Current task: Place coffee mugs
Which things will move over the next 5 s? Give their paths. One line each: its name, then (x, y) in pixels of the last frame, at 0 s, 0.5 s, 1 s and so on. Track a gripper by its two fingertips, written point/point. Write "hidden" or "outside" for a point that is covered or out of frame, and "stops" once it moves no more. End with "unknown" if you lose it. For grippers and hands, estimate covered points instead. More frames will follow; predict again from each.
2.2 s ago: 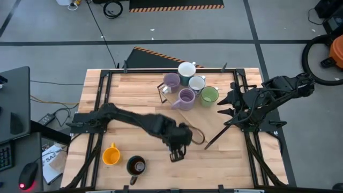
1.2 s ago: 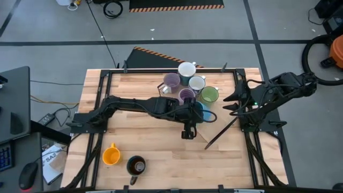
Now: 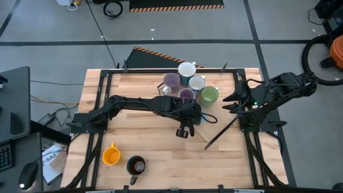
robot's left gripper: (194, 120)/(194, 121) (195, 116)/(194, 120) (197, 116)/(197, 120) (198, 114)/(198, 118) (198, 112)/(198, 117) (172, 152)/(171, 155) (151, 177)/(151, 181) (138, 177)/(137, 180) (131, 168)/(129, 173) (130, 174)/(127, 179) (134, 174)/(131, 178)

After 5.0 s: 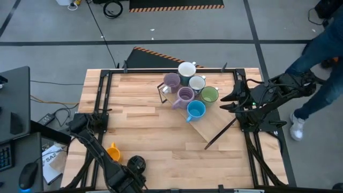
dark teal mug with brown interior: (136, 166) (143, 161) (156, 148) (161, 142) (162, 143) (161, 147) (163, 150) (174, 146) (191, 133) (197, 133) (201, 132)
robot's left gripper: (134, 174)/(131, 178) (150, 170)/(149, 174) (160, 152)/(161, 156) (166, 145)/(168, 148) (163, 150)/(165, 155) (158, 150)/(159, 156) (161, 151)/(161, 154) (173, 154)/(174, 155) (193, 140)/(194, 141) (199, 140)/(200, 141) (202, 139)/(203, 140)
robot's right gripper: (220, 107)/(221, 101) (219, 108)/(220, 102) (217, 110)/(218, 103) (206, 127)/(205, 120) (207, 132)/(206, 125) (210, 133)/(209, 126) (211, 133)/(209, 126) (215, 137)/(213, 130) (210, 136)/(208, 128) (206, 131)/(205, 123) (205, 130)/(205, 126)

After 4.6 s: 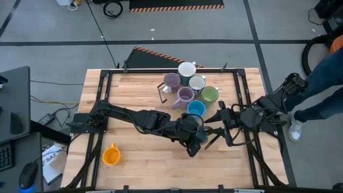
dark teal mug with brown interior: (198, 133) (201, 132) (205, 130) (211, 124) (216, 118) (219, 114) (220, 111) stops
robot's left gripper: (200, 139)/(201, 141) (202, 138)/(203, 140) (203, 137)/(205, 140) (205, 131)/(206, 135) (208, 116)/(210, 120) (210, 109)/(212, 113) (211, 106)/(213, 110) (214, 103)/(215, 107) (213, 99)/(212, 103) (212, 93)/(211, 96) (212, 87)/(212, 89)
robot's right gripper: (205, 131)/(204, 122) (205, 130)/(205, 128) (211, 126)/(211, 124) (218, 118)/(218, 116) (226, 113)/(225, 111) (230, 108)/(230, 106) (233, 105)/(232, 104) (229, 109)/(228, 107) (228, 108)/(227, 106) (230, 105)/(229, 103) (234, 104)/(233, 103)

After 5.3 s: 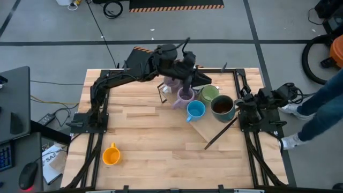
dark teal mug with brown interior: (223, 108) (232, 102) (230, 97) (228, 92) (211, 112) (202, 130) (206, 142) (205, 142) (199, 140) (198, 135) (197, 131)
robot's left gripper: (211, 82)/(211, 84) (209, 81)/(209, 85) (206, 76)/(205, 82) (206, 82)/(205, 88) (197, 84)/(195, 89) (187, 111)/(185, 116) (192, 135)/(191, 138) (192, 126)/(194, 132) (193, 125)/(195, 133) (190, 129)/(192, 132) (192, 126)/(192, 127)
robot's right gripper: (236, 104)/(235, 102) (244, 97)/(243, 95) (244, 89)/(243, 88) (242, 86)/(241, 85) (224, 105)/(223, 103) (210, 127)/(209, 125) (218, 136)/(217, 133) (217, 136)/(216, 134) (210, 135)/(209, 133) (208, 131)/(208, 129) (209, 131)/(208, 129)

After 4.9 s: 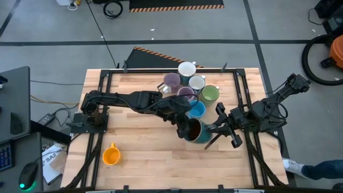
robot's left gripper: (192, 125)/(193, 126) (190, 127)/(190, 128) (187, 127)/(188, 129) (186, 127)/(187, 128) (188, 131)/(189, 132) (190, 131)/(191, 132) (192, 128)/(193, 129) stops
robot's right gripper: (209, 131)/(208, 129) (207, 129)/(206, 125) (206, 128)/(204, 121) (206, 125)/(205, 118) (211, 130)/(209, 123) (213, 129)/(211, 121) (216, 130)/(213, 121) (219, 127)/(216, 118) (212, 131)/(209, 121) (211, 130)/(209, 120) (212, 128)/(212, 119)

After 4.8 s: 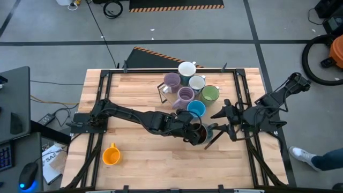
dark teal mug with brown interior: (202, 133) (201, 132) (200, 131) (202, 131) (204, 131) (207, 129) (208, 128) (208, 127) (209, 127) (211, 126) (212, 125)
robot's left gripper: (193, 127)/(195, 128) (192, 127)/(194, 128) (192, 125)/(193, 126) (192, 126)/(194, 127) (194, 126)/(197, 129) (198, 124)/(201, 127) (198, 122)/(201, 124) stops
robot's right gripper: (211, 127)/(211, 118) (212, 125)/(211, 116) (207, 127)/(206, 117) (207, 126)/(208, 117) (211, 124)/(211, 115) (215, 120)/(216, 112) (218, 119)/(219, 110) (213, 127)/(212, 118) (211, 132)/(209, 123) stops

